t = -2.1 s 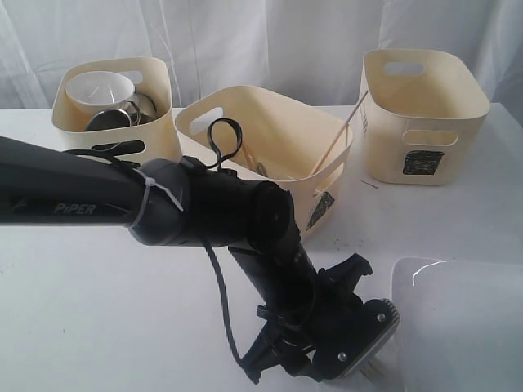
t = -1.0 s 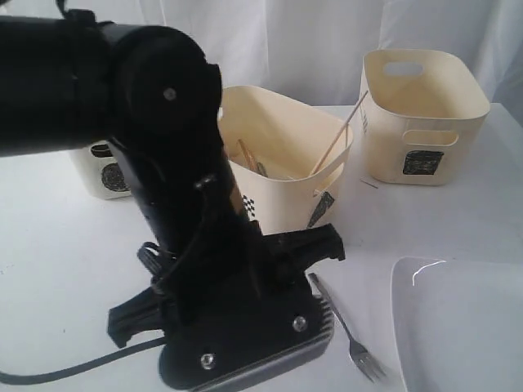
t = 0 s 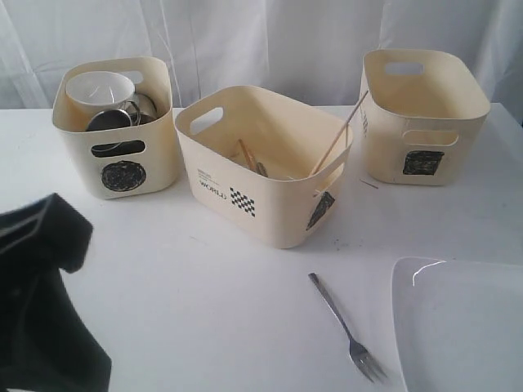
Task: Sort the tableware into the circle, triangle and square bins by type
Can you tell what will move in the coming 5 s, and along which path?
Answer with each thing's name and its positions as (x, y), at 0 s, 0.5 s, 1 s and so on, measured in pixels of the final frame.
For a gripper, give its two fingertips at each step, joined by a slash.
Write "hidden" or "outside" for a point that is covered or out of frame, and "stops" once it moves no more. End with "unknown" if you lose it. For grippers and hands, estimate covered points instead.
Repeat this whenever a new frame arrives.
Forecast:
robot's left gripper: (100, 364)/outside (73, 363)/outside (82, 338)/(75, 346) (120, 207)/(118, 218) (82, 84)/(85, 86) outside outside outside stops

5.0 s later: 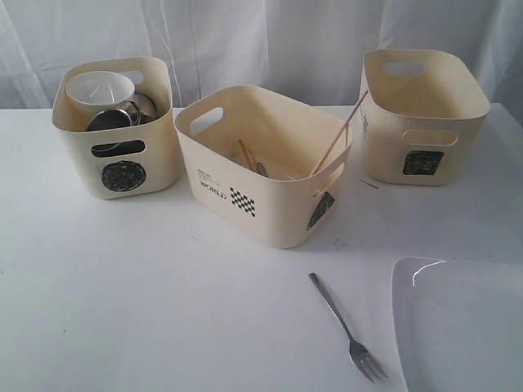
metal fork: (349, 331) (349, 331) (349, 331) (349, 331) (349, 331) (349, 331) (349, 332) (349, 335) (331, 293) (302, 213) (270, 124)
robot's right gripper: outside (486, 234)/(499, 231) (347, 282)/(384, 248) (325, 333)/(359, 302) (311, 338)/(344, 308) (316, 346)/(350, 319) (321, 343)/(340, 331) (330, 335)/(335, 332) (326, 305)/(331, 302) (271, 150)/(276, 147) (265, 121)/(272, 117)

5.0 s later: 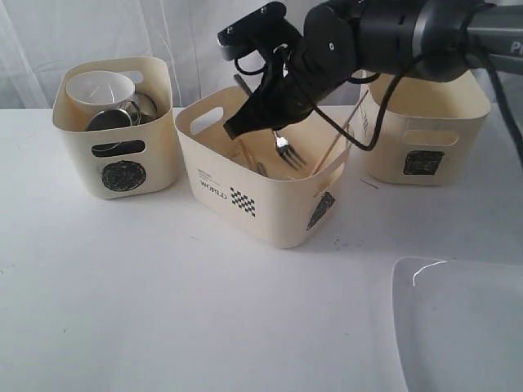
white square plate: (467, 330) (467, 330) (467, 330) (467, 330) (467, 330) (467, 330) (467, 330) (463, 329) (459, 319) (455, 275) (462, 178)
robot's right gripper: (265, 121)/(272, 117) (305, 97)/(327, 83) (424, 265)/(456, 237) outside/(482, 385) outside outside outside outside outside (408, 341)/(412, 338) (410, 229)/(416, 226)

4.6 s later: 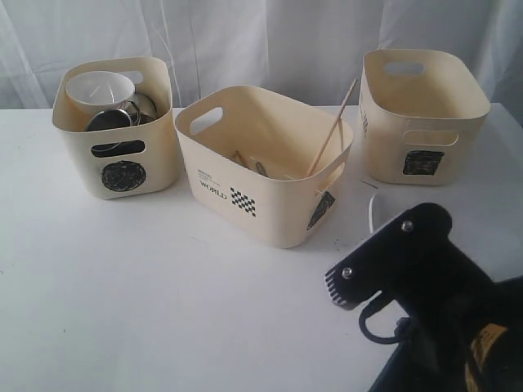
white square plate: (454, 266) (464, 156) (451, 71) (424, 38) (414, 38) (395, 56) (394, 75) (394, 84) (395, 94) stops
wooden chopstick: (327, 138) (327, 138) (327, 138) (327, 138) (327, 138) (327, 138) (327, 138) (290, 140) (253, 142) (246, 143) (246, 143)
robot's right gripper: (412, 332)/(416, 329) (411, 189)/(416, 186) (394, 52)/(399, 49) outside outside (357, 5)/(361, 4) (358, 26)/(361, 25) (348, 33)/(366, 26) outside outside outside

